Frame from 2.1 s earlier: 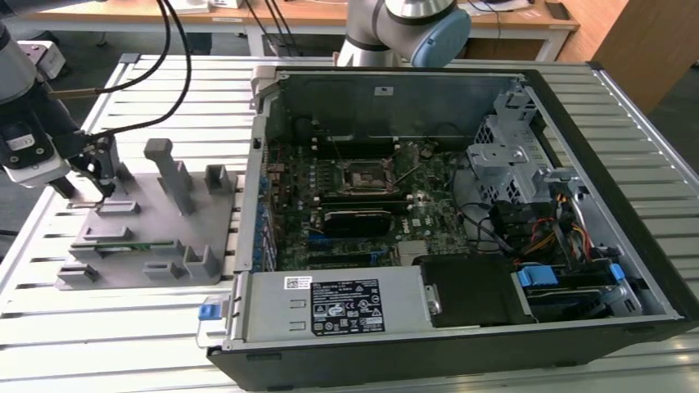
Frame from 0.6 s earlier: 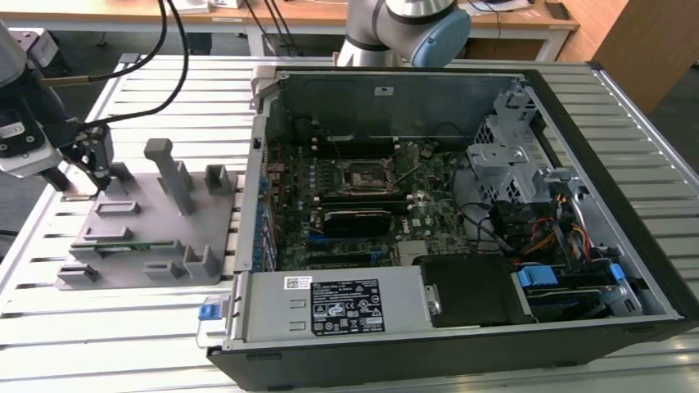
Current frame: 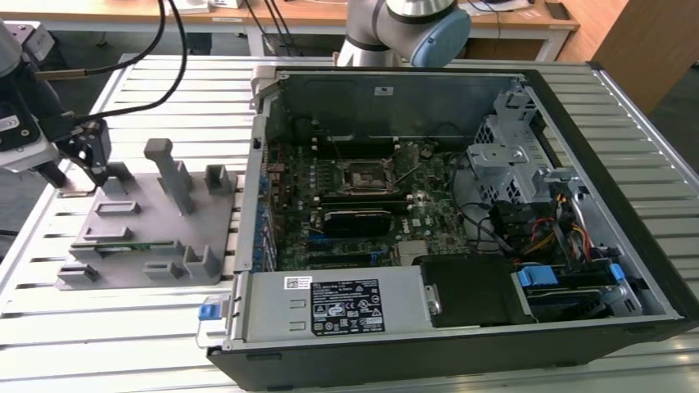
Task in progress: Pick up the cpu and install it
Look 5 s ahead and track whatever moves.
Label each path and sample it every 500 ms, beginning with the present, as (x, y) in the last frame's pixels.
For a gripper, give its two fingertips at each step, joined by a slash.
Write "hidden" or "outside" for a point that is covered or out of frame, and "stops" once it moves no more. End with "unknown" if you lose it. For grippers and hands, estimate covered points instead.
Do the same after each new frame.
square metallic CPU: (79, 183) (77, 181) (75, 178) (73, 176) (72, 173) (70, 171) (68, 170) (66, 168) (64, 165) (62, 162) (60, 159)
gripper: (103, 186)/(68, 187) (102, 183)/(66, 184) (100, 181)/(64, 182) (99, 179)/(63, 180) (97, 177)/(61, 178) (96, 175)/(59, 176) (95, 173)/(58, 174) (93, 171)/(56, 172) (92, 169)/(54, 170) (90, 167)/(53, 168) (88, 163)/(50, 164)

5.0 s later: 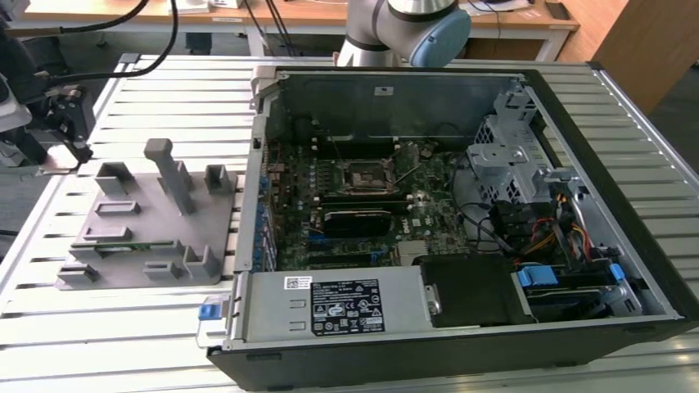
square metallic CPU: (60, 159) (56, 156) (53, 151) (50, 146) (47, 142) (44, 138) (41, 134) (37, 129) (34, 124) (32, 119) (30, 115)
gripper: (88, 163)/(50, 164) (85, 159)/(47, 160) (82, 155)/(43, 156) (79, 150)/(40, 151) (77, 146)/(38, 147) (75, 143)/(35, 143) (73, 138)/(32, 139) (70, 134)/(29, 134) (68, 129)/(27, 129) (66, 124)/(24, 124) (63, 118)/(21, 119)

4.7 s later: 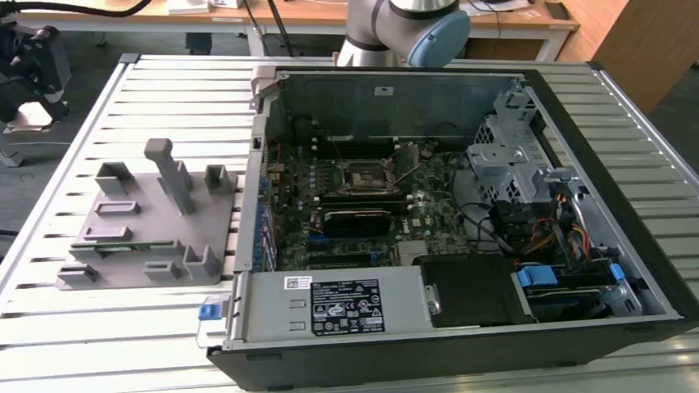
square metallic CPU: (31, 117) (30, 114) (30, 111) (30, 108) (32, 107) (36, 107) (40, 107) (45, 107) (51, 107) (55, 107) (60, 106)
gripper: (65, 122)/(23, 122) (62, 116)/(20, 116) (61, 113)/(18, 113) (63, 112)/(20, 112) (66, 112)/(24, 112) (70, 112)/(28, 112) (75, 112)/(32, 112) (79, 111)/(37, 112) (84, 111)/(42, 112) (88, 111)/(47, 112) (93, 111)/(51, 111)

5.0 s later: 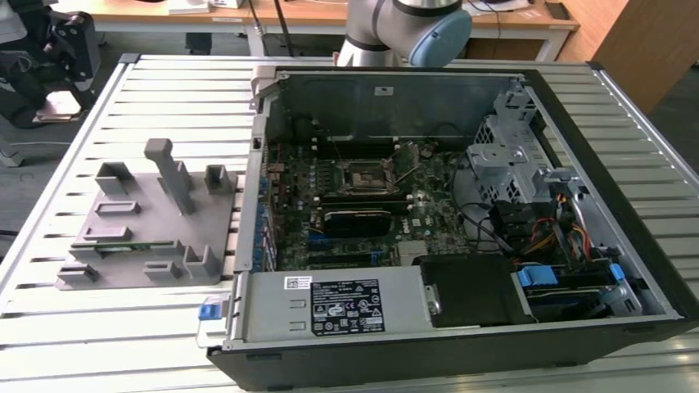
square metallic CPU: (60, 106) (66, 106) (71, 106) (76, 106) (81, 105) (86, 105) (91, 105) (96, 105) (101, 105) (105, 105) (109, 105)
gripper: (93, 111)/(51, 111) (98, 111)/(56, 111) (103, 110)/(61, 111) (107, 110)/(66, 111) (112, 110)/(71, 111) (117, 110)/(76, 111) (122, 110)/(81, 111) (127, 110)/(86, 111) (131, 110)/(89, 111) (134, 110)/(94, 111) (139, 110)/(98, 111)

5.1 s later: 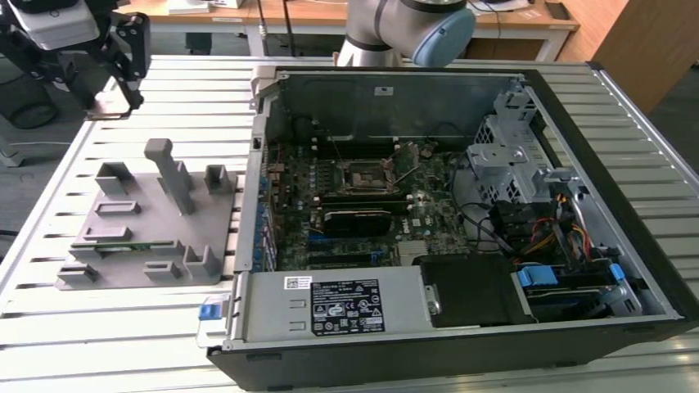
square metallic CPU: (110, 105) (115, 105) (120, 105) (124, 105) (129, 105) (133, 105) (138, 105) (142, 105) (147, 105) (152, 105) (156, 105)
gripper: (139, 110)/(99, 111) (144, 110)/(103, 111) (148, 110)/(108, 111) (153, 110)/(112, 111) (157, 110)/(117, 111) (161, 110)/(121, 110) (166, 110)/(126, 110) (170, 110)/(130, 110) (175, 110)/(135, 110) (179, 110)/(139, 110) (183, 110)/(144, 110)

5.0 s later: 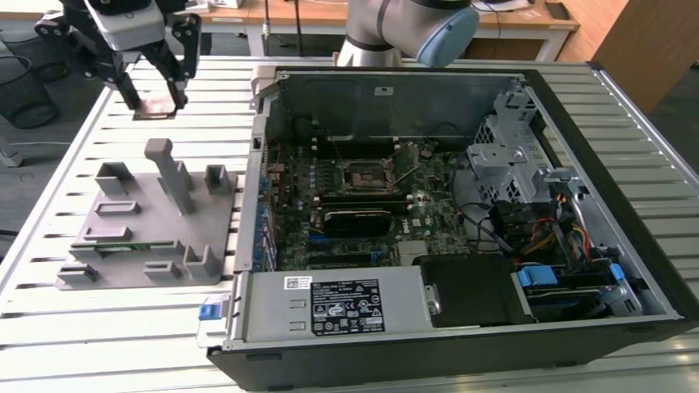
square metallic CPU: (156, 105) (160, 105) (164, 105) (168, 105) (173, 105) (177, 105) (181, 105) (185, 105) (189, 105) (193, 105) (197, 105)
gripper: (183, 110)/(144, 110) (188, 110)/(148, 110) (192, 110)/(152, 110) (196, 110)/(156, 110) (200, 110)/(160, 110) (204, 110)/(164, 110) (207, 110)/(168, 110) (211, 110)/(172, 110) (215, 110)/(176, 110) (219, 110)/(180, 110) (222, 110)/(184, 110)

